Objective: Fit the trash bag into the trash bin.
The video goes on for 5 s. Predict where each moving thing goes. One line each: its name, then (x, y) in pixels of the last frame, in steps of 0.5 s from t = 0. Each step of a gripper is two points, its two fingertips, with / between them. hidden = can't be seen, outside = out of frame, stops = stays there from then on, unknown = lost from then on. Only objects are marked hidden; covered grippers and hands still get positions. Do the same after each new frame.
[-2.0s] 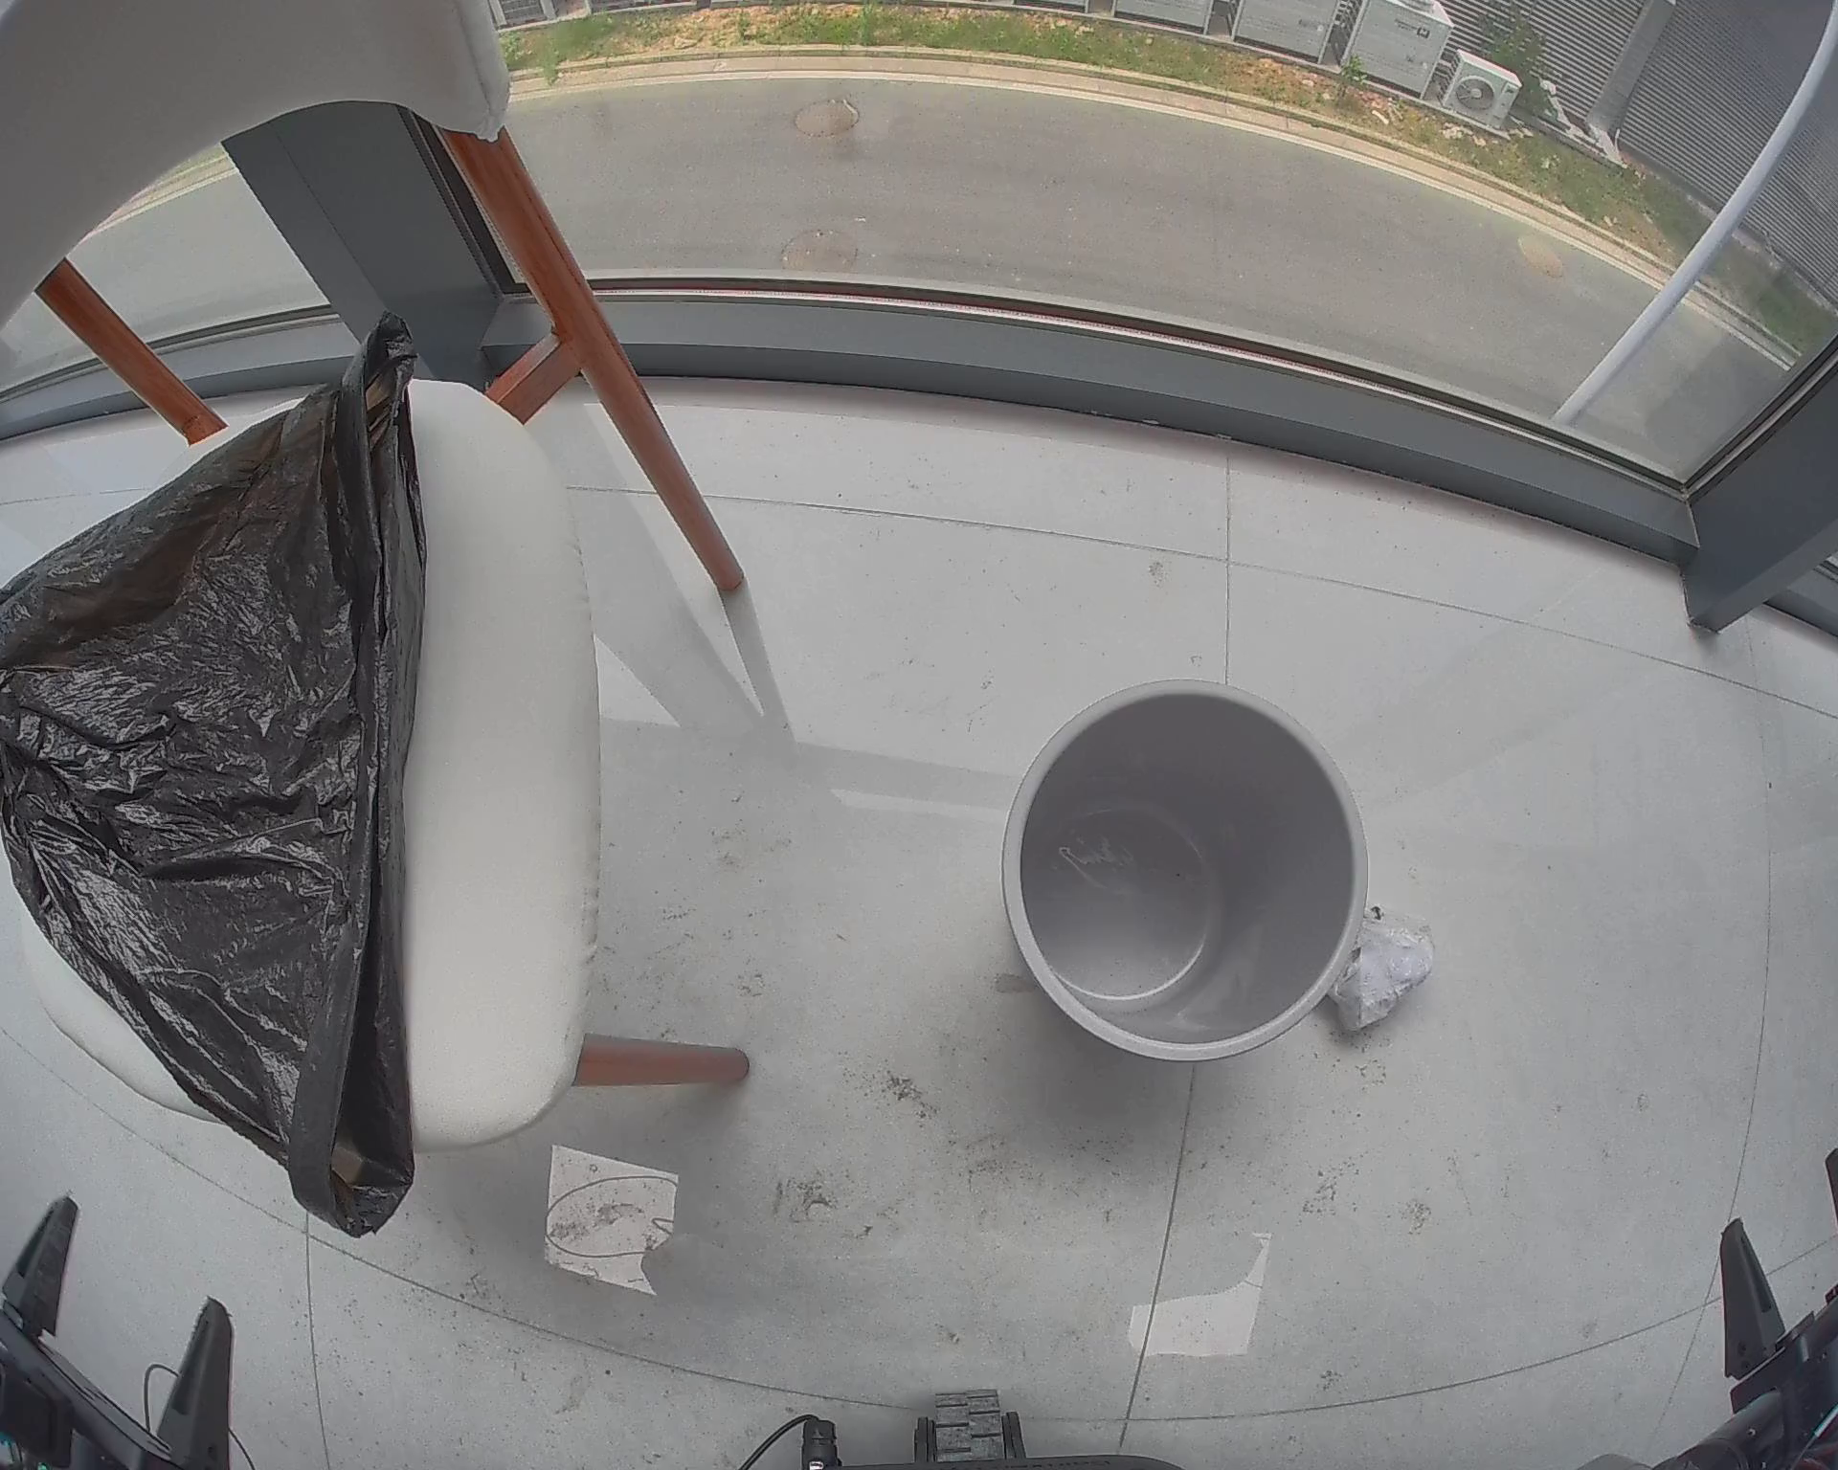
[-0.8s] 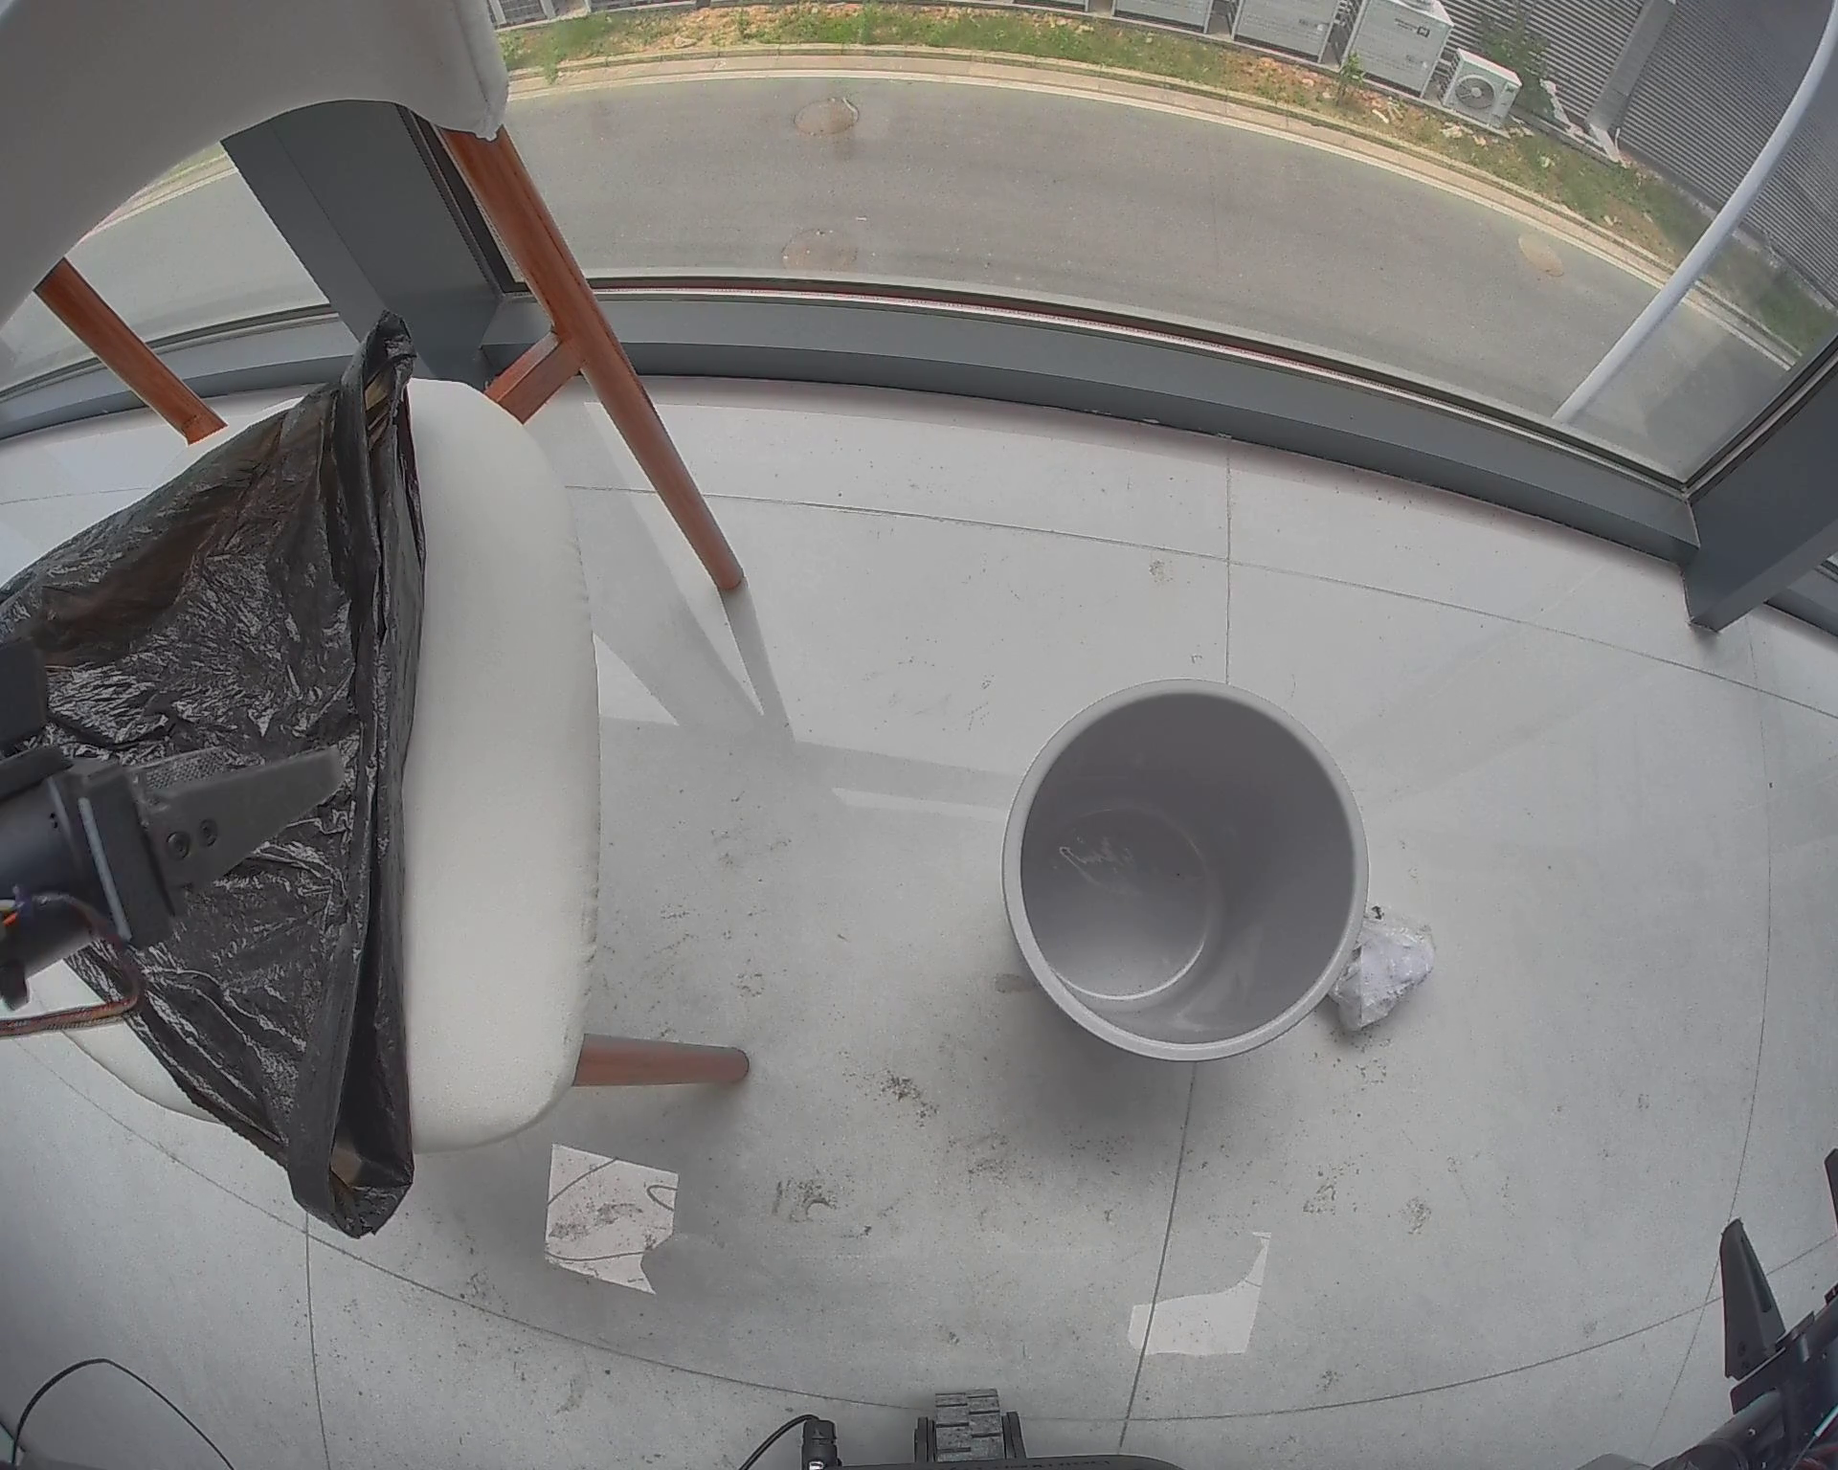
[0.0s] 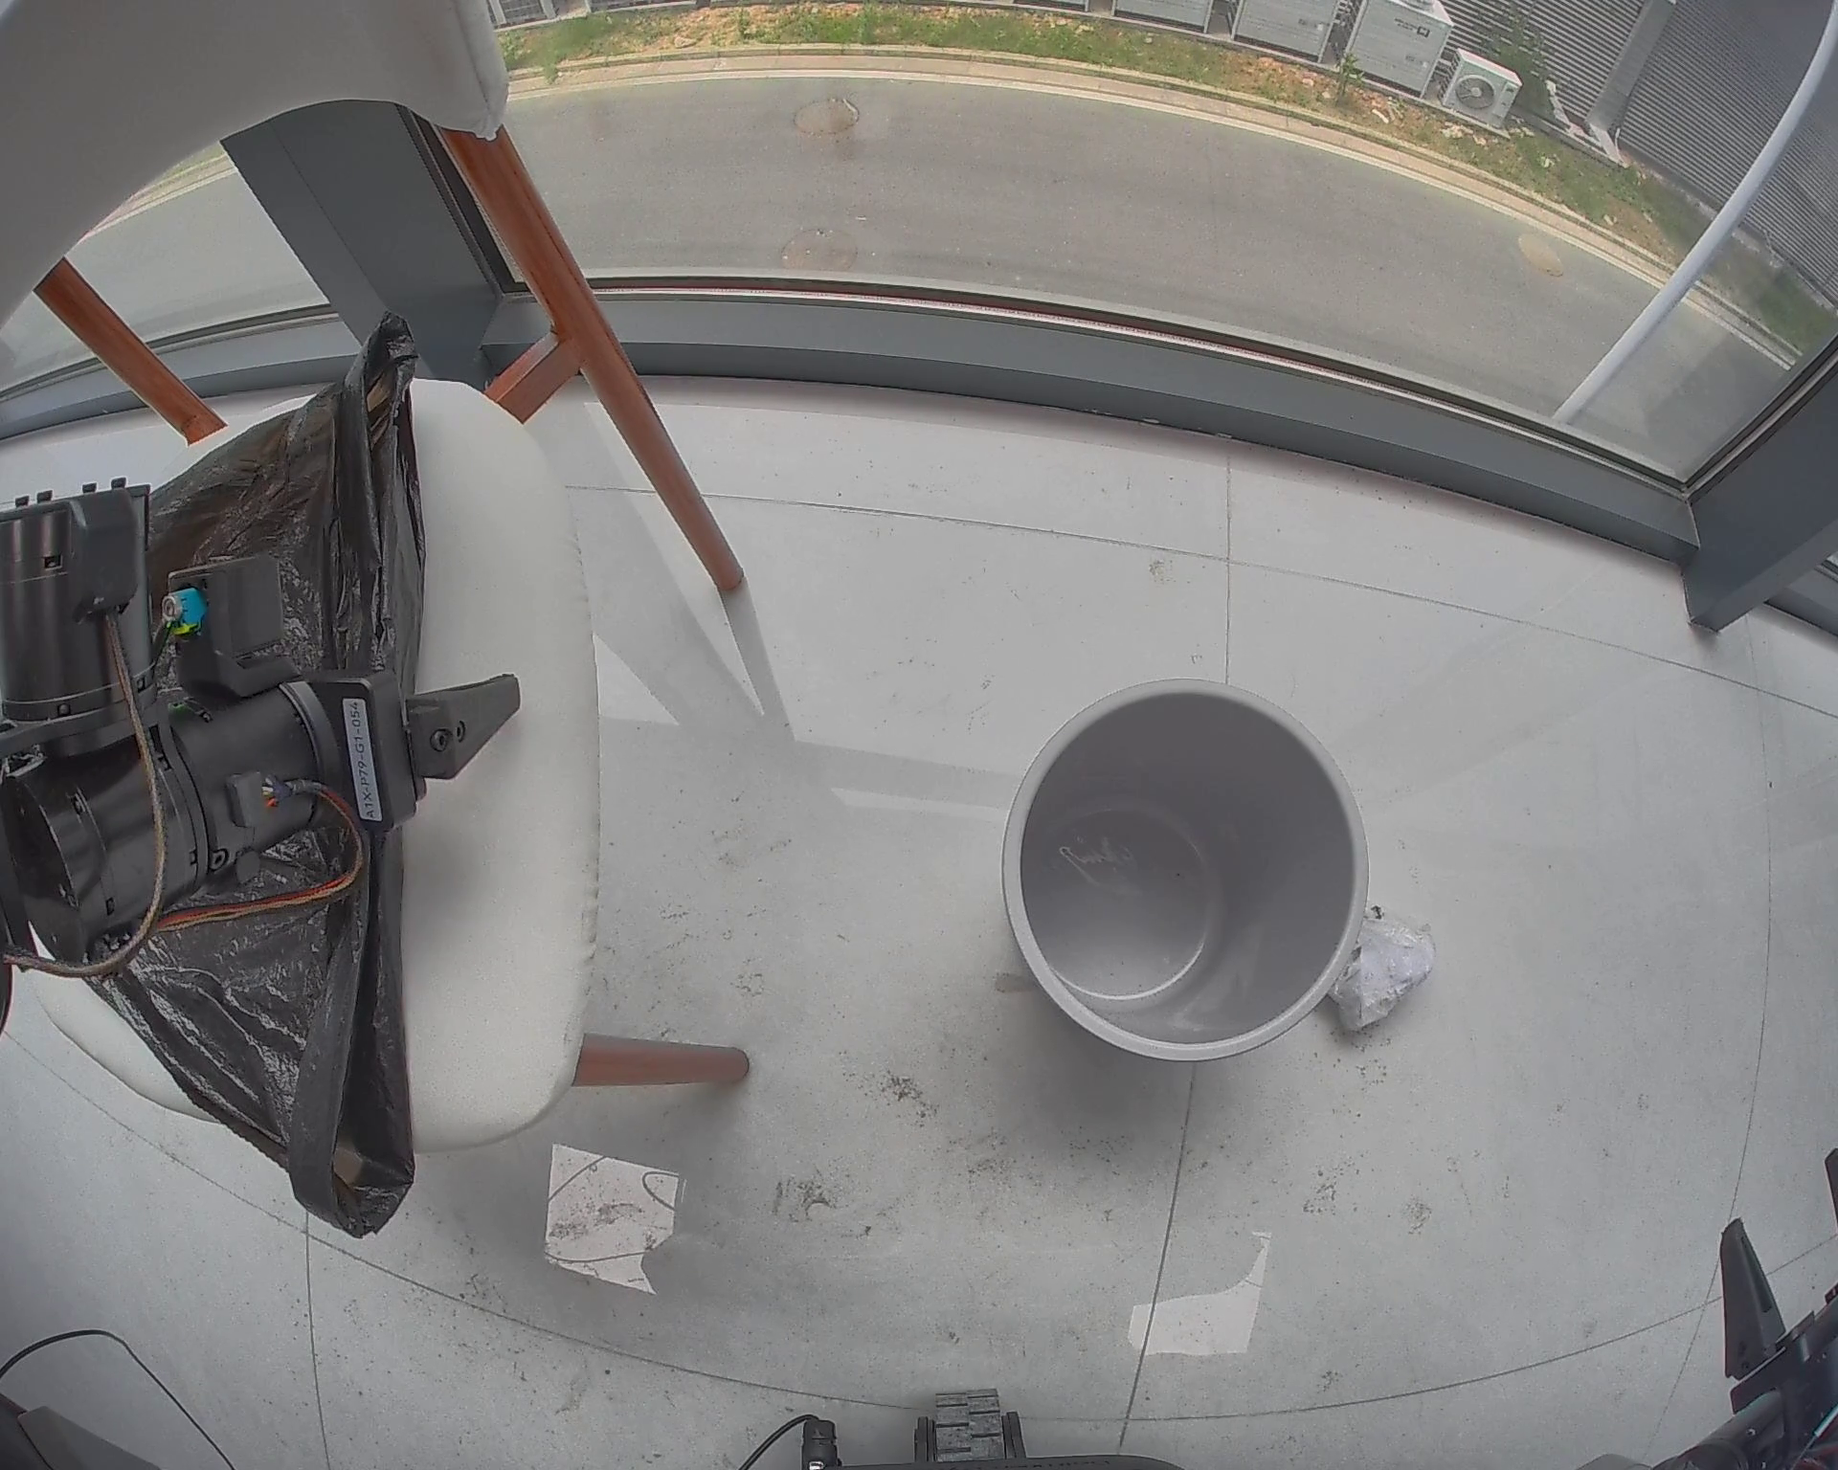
black trash bag: (235, 775) (256, 771) (268, 795) (276, 838) (303, 884) (302, 880) (324, 869) (346, 858) (496, 806) (598, 800) (646, 831)
robot's left gripper: (344, 695)/(508, 695) (406, 700)/(433, 700) (380, 721)/(390, 719) (392, 704)/(398, 698) (373, 713)/(371, 703) (358, 706)/(355, 695) (350, 686)/(347, 675) (328, 608)/(323, 597) (407, 627)/(403, 616) (563, 714)/(562, 707) (552, 707)/(552, 700)

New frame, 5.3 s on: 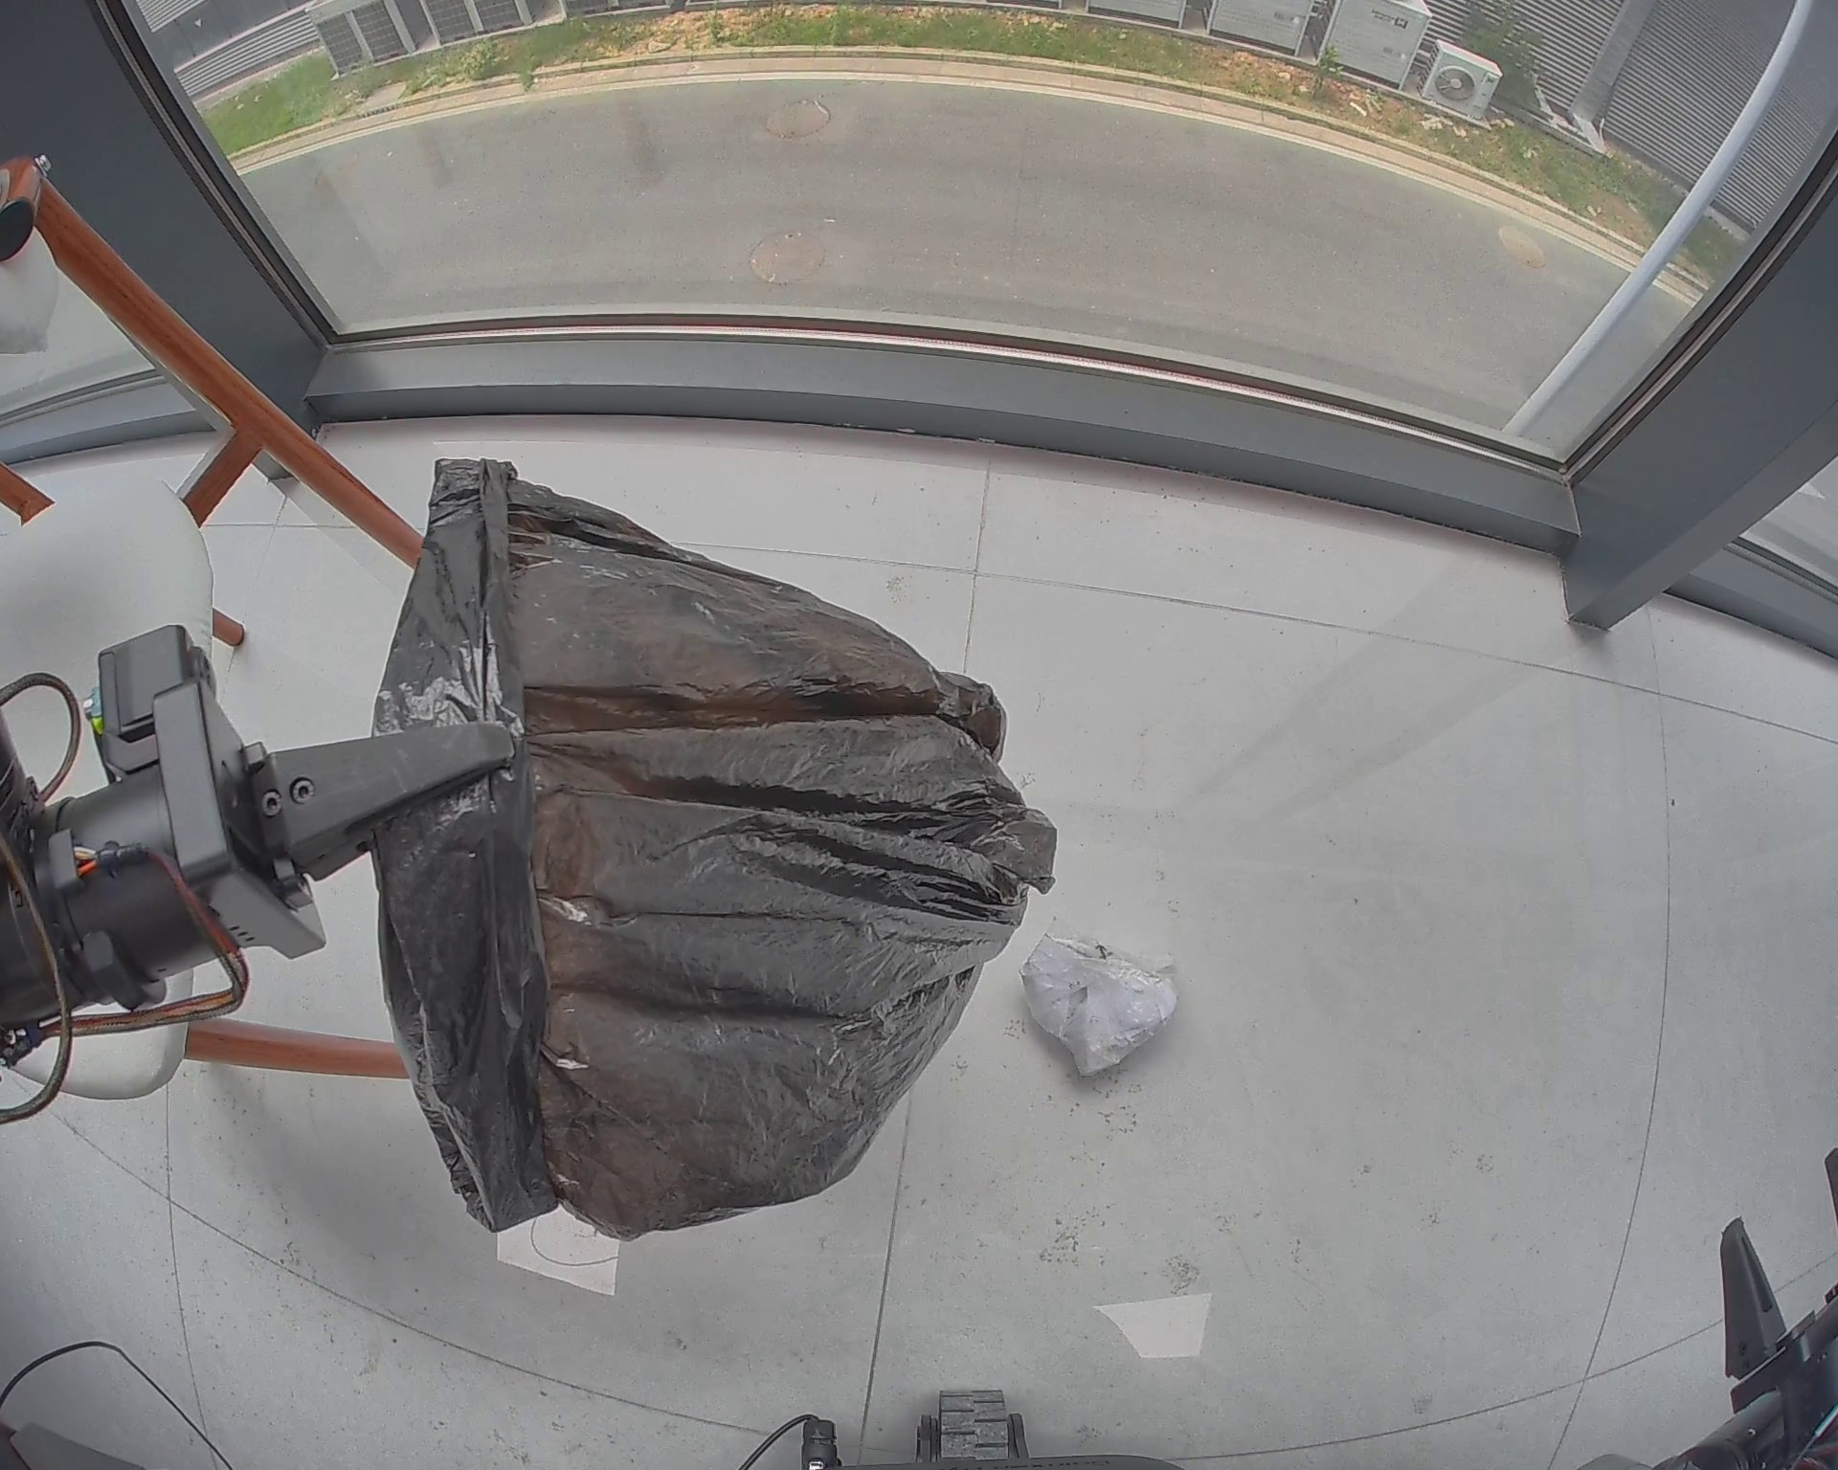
black trash bag: (675, 850) (603, 938) (615, 911) (626, 890) (633, 879) (655, 856) (675, 847) (793, 844) (852, 860) (870, 858) (876, 863)
robot's left gripper: (504, 748)/(503, 741) (415, 875)/(413, 870) (463, 847)/(464, 842) (507, 787)/(510, 783) (553, 789)/(558, 785) (646, 764)/(654, 766) (691, 822)/(696, 832) (779, 917)/(781, 929) (817, 995)/(818, 1007) (852, 981)/(853, 994) (876, 990)/(877, 1002)
robot's right gripper: (1734, 1224)/(1829, 1161) (1733, 1224)/(1829, 1162) (1733, 1224)/(1829, 1162) (1733, 1225)/(1828, 1162) (1733, 1225)/(1829, 1161) (1731, 1226)/(1828, 1162) (1727, 1232)/(1825, 1160) (1809, 1049)/outside (1560, 866)/(1624, 884) (1277, 821)/(1397, 842) (1071, 785)/(1223, 803)

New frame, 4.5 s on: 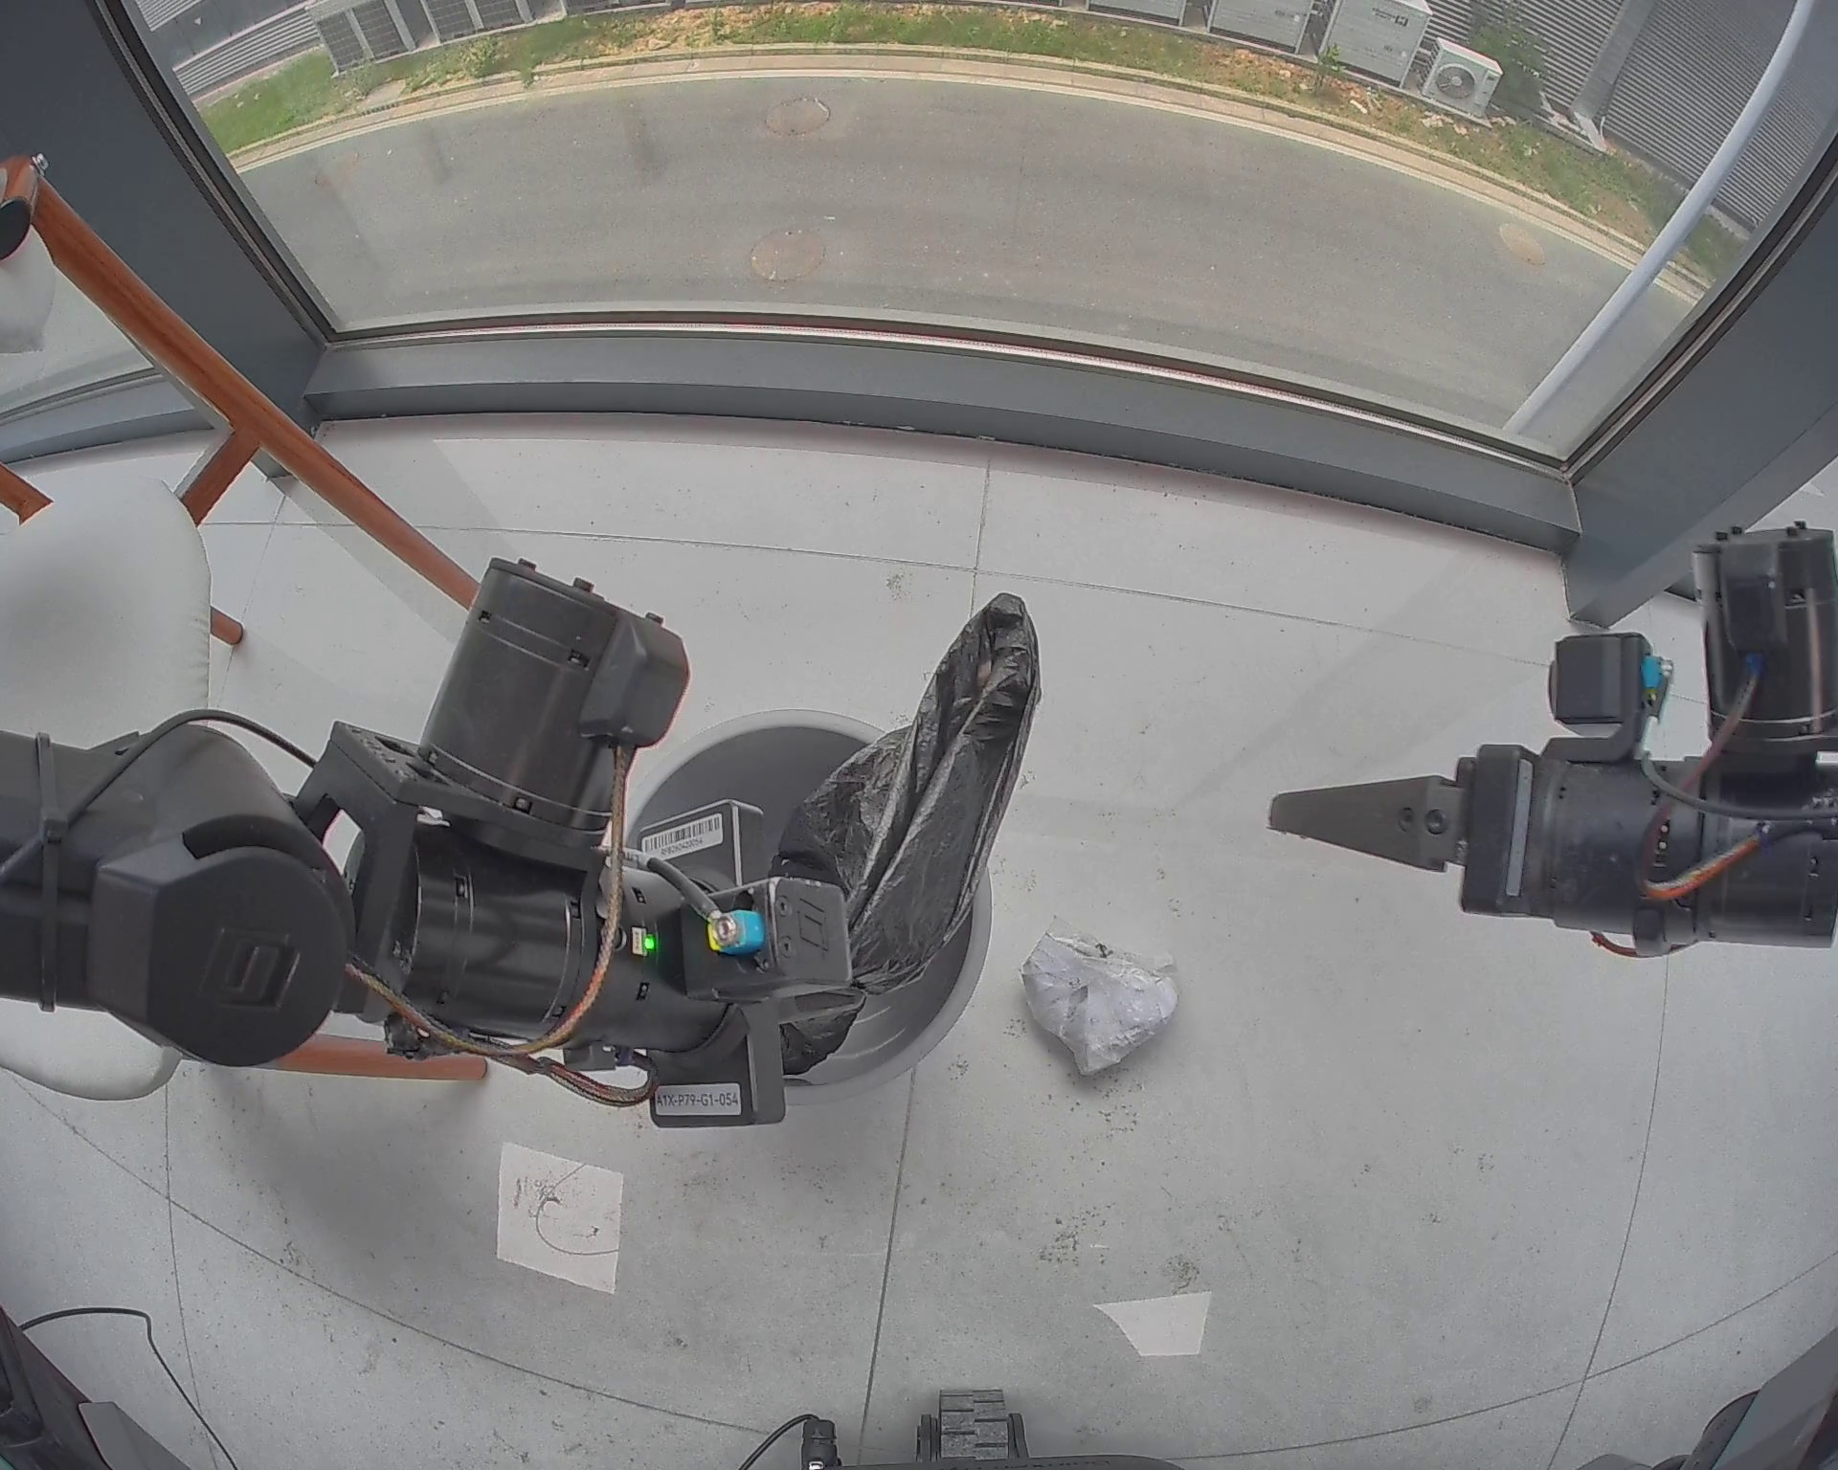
black trash bag: (870, 858) (876, 863) (882, 868) (895, 877) (902, 885) (898, 887) (885, 890) (862, 899) (867, 932) (873, 965) (873, 973)
robot's left gripper: (852, 981)/(853, 994) (876, 990)/(877, 1002) (879, 995)/(880, 1007) (874, 948)/(876, 961) (836, 914)/(840, 926) (819, 927)/(823, 938) (805, 926)/(809, 937) (773, 939)/(778, 950) (814, 1030)/(818, 1040) (785, 963)/(875, 1122) (787, 892)/(908, 1038)
robot's right gripper: (1277, 821)/(1397, 842) (1071, 785)/(1223, 803) (964, 785)/(1127, 797) (989, 807)/(1152, 817) (1016, 858)/(1181, 861) (1002, 889)/(1166, 893) (999, 872)/(1109, 875) (1008, 853)/(1016, 853) (1067, 896)/(1074, 896) (1085, 921)/(1092, 921) (1092, 941)/(1099, 940)

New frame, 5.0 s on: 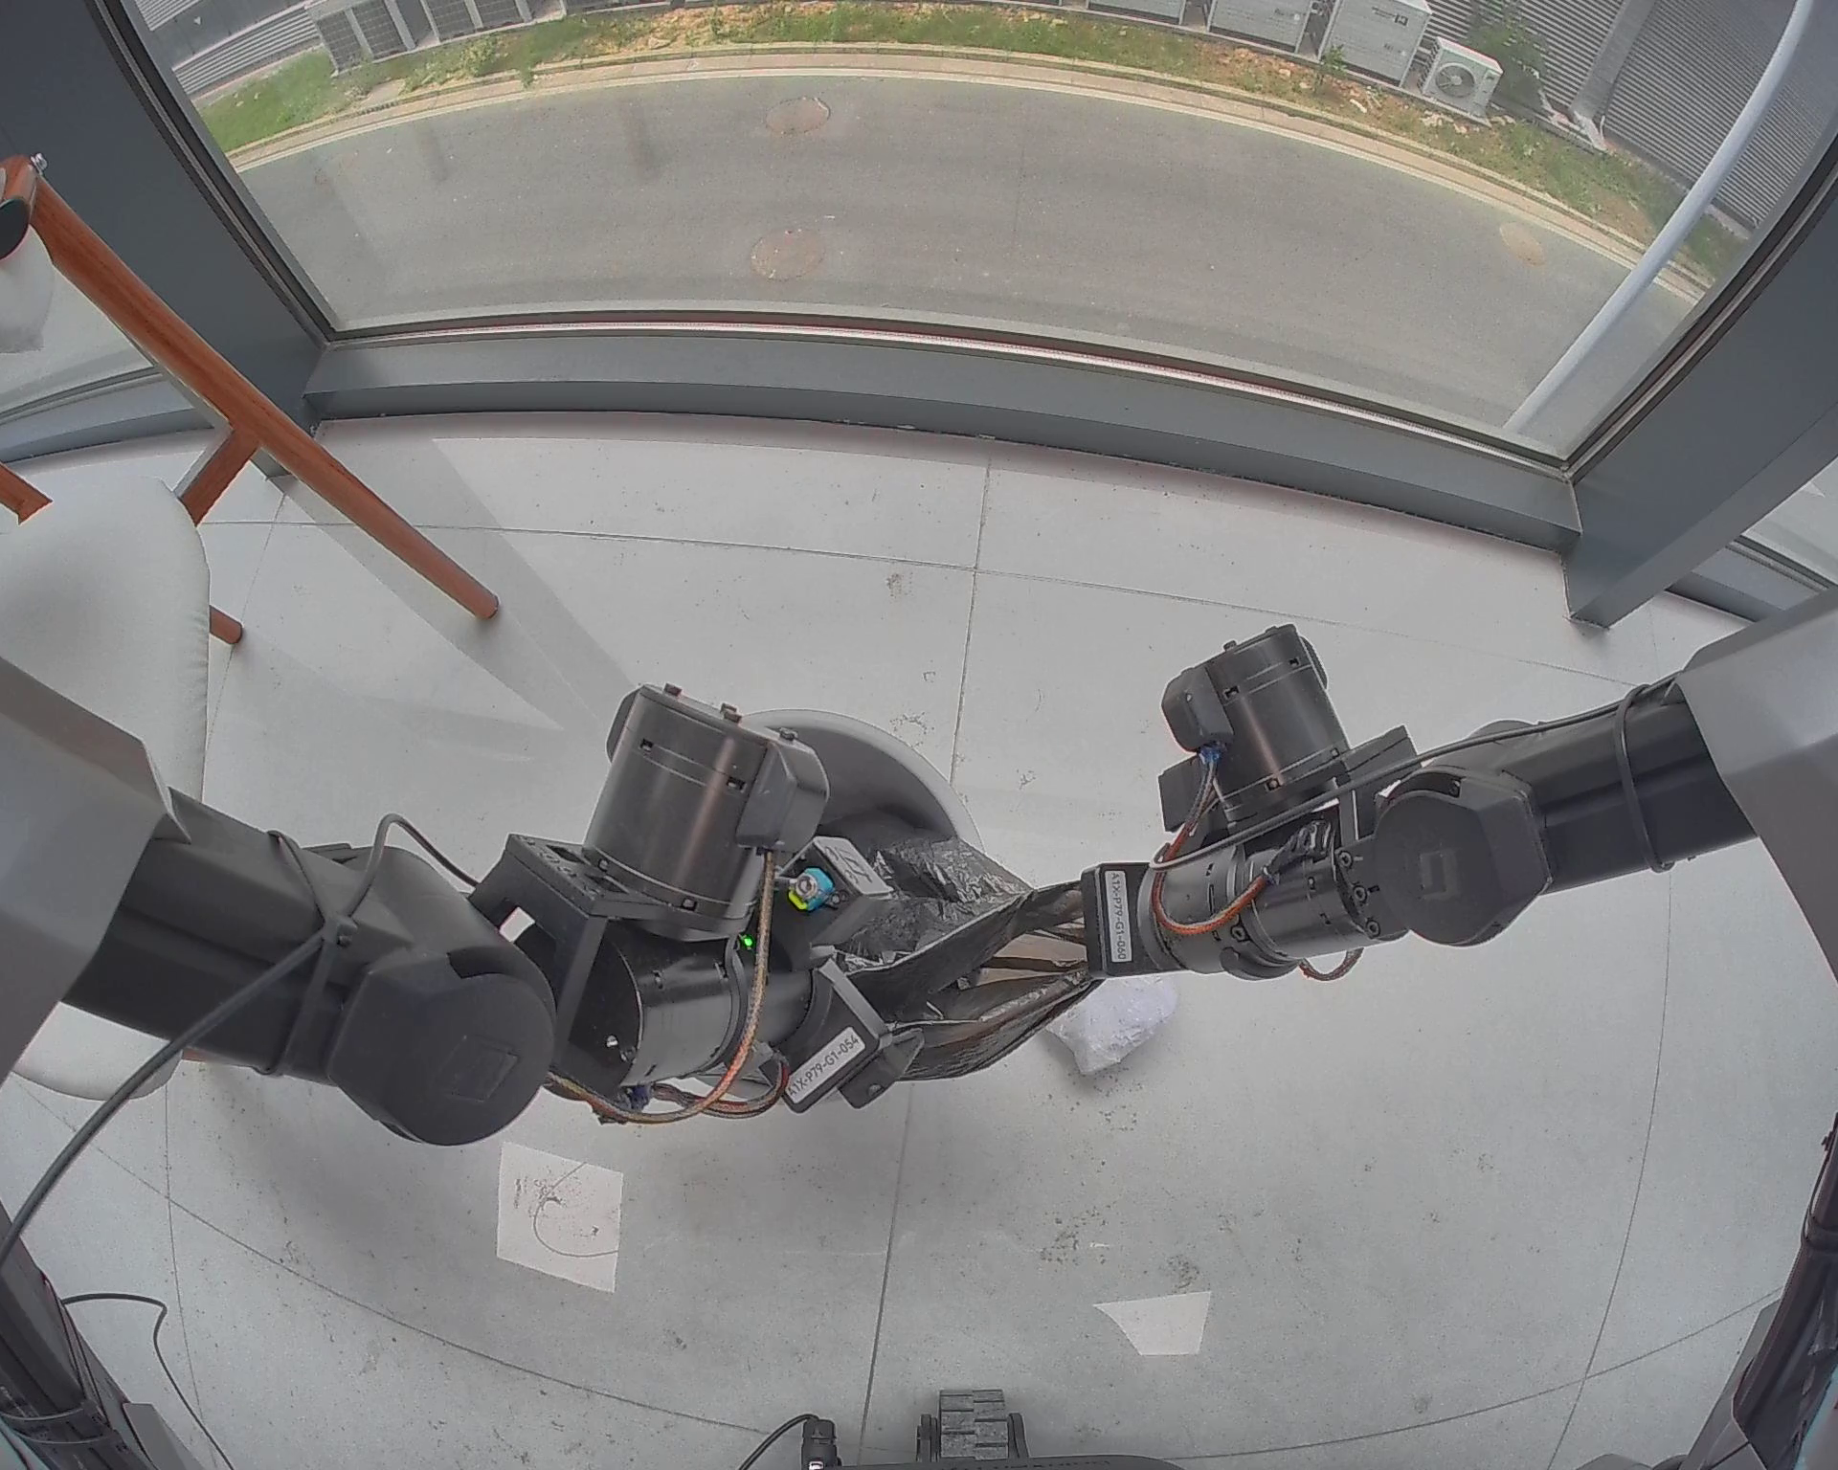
black trash bag: (873, 973) (861, 973) (845, 968) (832, 935) (816, 888) (801, 852) (798, 861) (784, 861) (781, 856) (774, 847) (767, 839)
robot's left gripper: (787, 892)/(908, 1038) (753, 858)/(883, 992) (771, 914)/(831, 976) (828, 875)/(834, 881) (821, 733)/(828, 737) (766, 709)/(773, 712) (756, 723)/(763, 726) (733, 733)/(741, 736) (719, 723)/(725, 726) stops
robot's right gripper: (1092, 941)/(1099, 940) (1090, 936)/(1097, 936) (1087, 930)/(1095, 930) (1074, 910)/(1081, 909) (998, 799)/(1005, 797) (1014, 766)/(1027, 764) (935, 861)/(1084, 884) (809, 987)/(980, 1060) (723, 967)/(866, 1090) (722, 929)/(845, 1054) (769, 864)/(872, 987)

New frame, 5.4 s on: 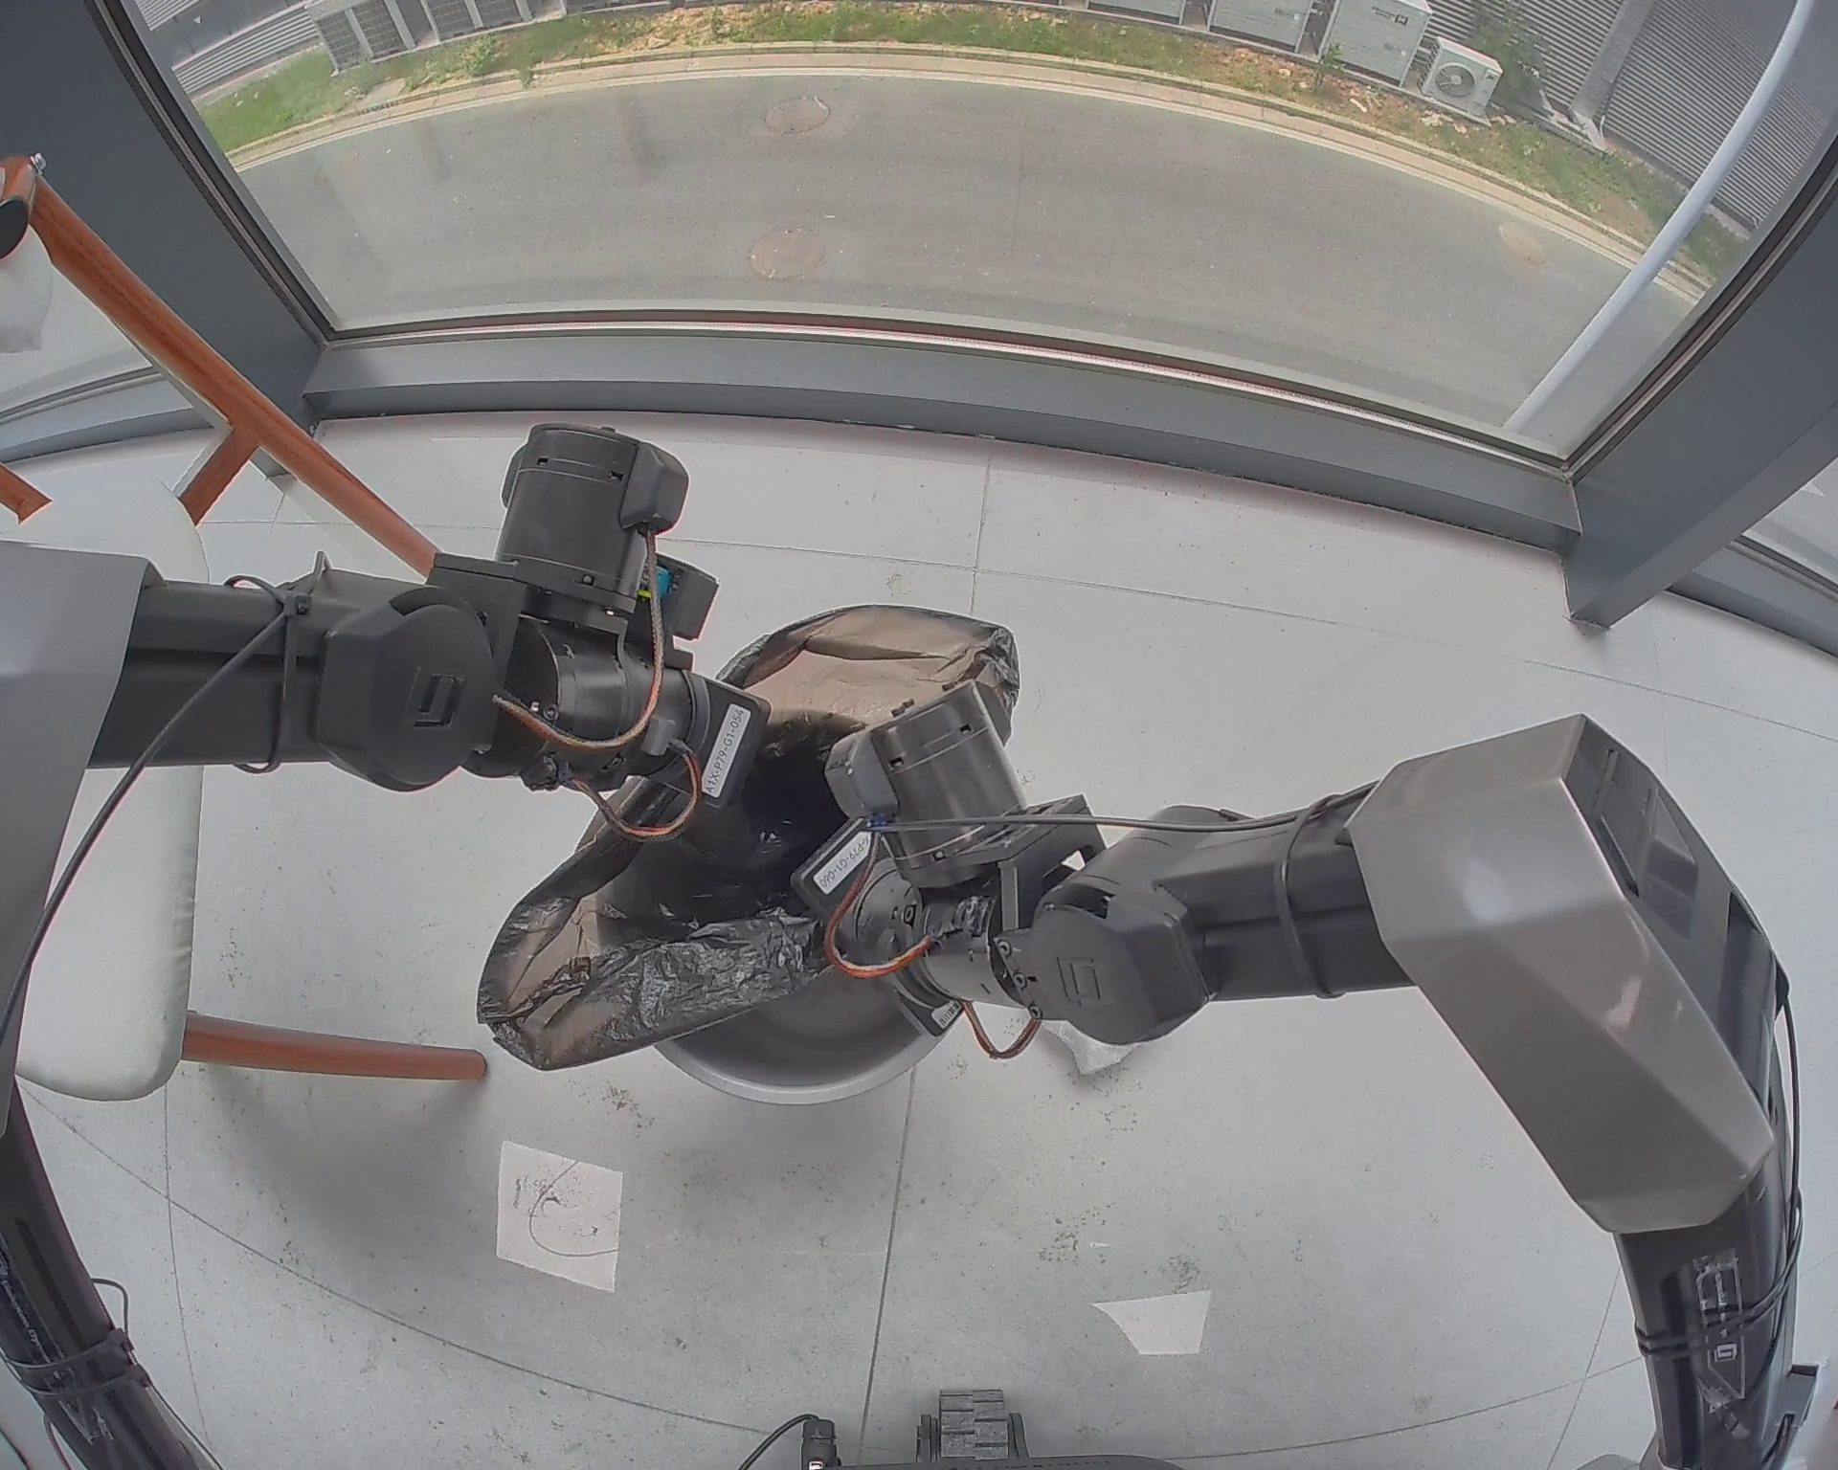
black trash bag: (761, 833) (774, 849) (793, 869) (810, 872) (812, 864) (809, 865) (798, 880) (788, 887) (793, 887) (797, 887) (808, 897)
robot's left gripper: (713, 723)/(720, 726) (702, 726)/(709, 729) (655, 727)/(662, 730) (645, 724)/(651, 727) (655, 745)/(662, 748) (656, 761)/(663, 764) (619, 774)/(626, 777) (536, 740)/(665, 790) (528, 753)/(664, 807) (518, 776)/(652, 830) (515, 787)/(649, 842)
robot's right gripper: (826, 919)/(834, 929) (853, 950)/(859, 955) (970, 1026)/(977, 1029) (985, 926)/(991, 929) (1017, 938)/(1024, 940) (940, 884)/(1092, 927) (942, 948)/(1103, 982) (891, 903)/(1052, 941) (909, 927)/(1022, 949) (967, 940)/(975, 941) (998, 977)/(1005, 977)

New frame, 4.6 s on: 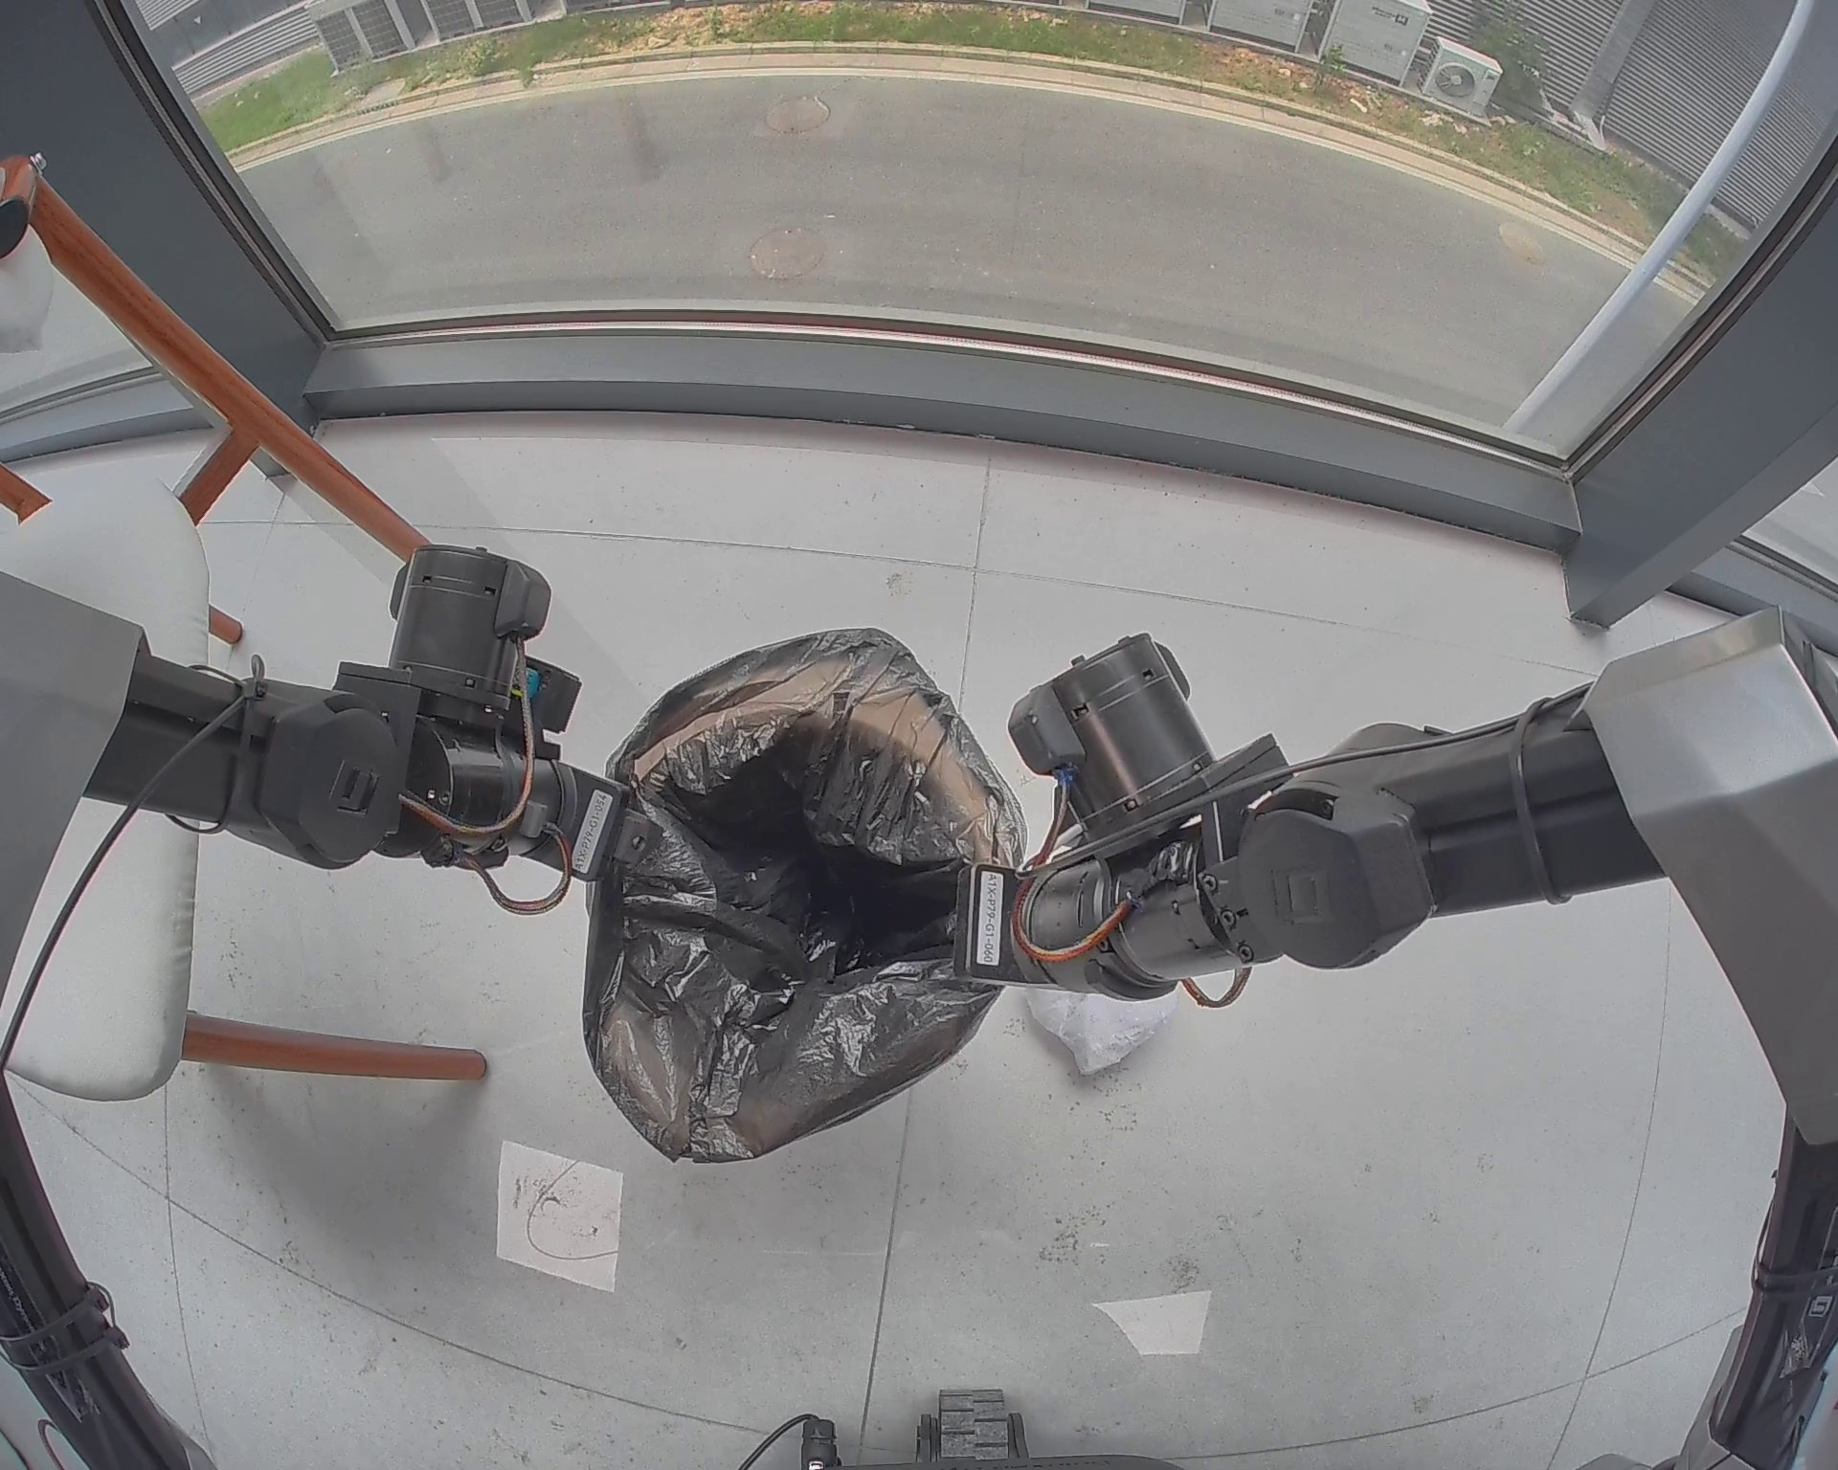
black trash bag: (798, 887) (810, 899) (796, 902) (781, 899) (775, 902) (773, 904) (773, 904) (773, 904) (773, 897) (775, 803) (775, 765)
robot's left gripper: (517, 781)/(651, 835) (515, 786)/(648, 841) (519, 768)/(651, 820) (579, 802)/(585, 804) (534, 806)/(540, 808) (514, 785)/(592, 816) (434, 756)/(574, 811) (381, 809)/(525, 854) (359, 760)/(504, 783) (357, 747)/(502, 769) (336, 735)/(483, 759)
robot's right gripper: (980, 957)/(987, 958) (1002, 984)/(1012, 985) (924, 947)/(1084, 963) (931, 898)/(1098, 920) (947, 868)/(1117, 895) (1009, 881)/(1176, 909) (1165, 879)/(1317, 916) (1325, 864)/(1450, 894) (1304, 782)/(1420, 820) (1268, 733)/(1380, 764) (1201, 756)/(1309, 777)

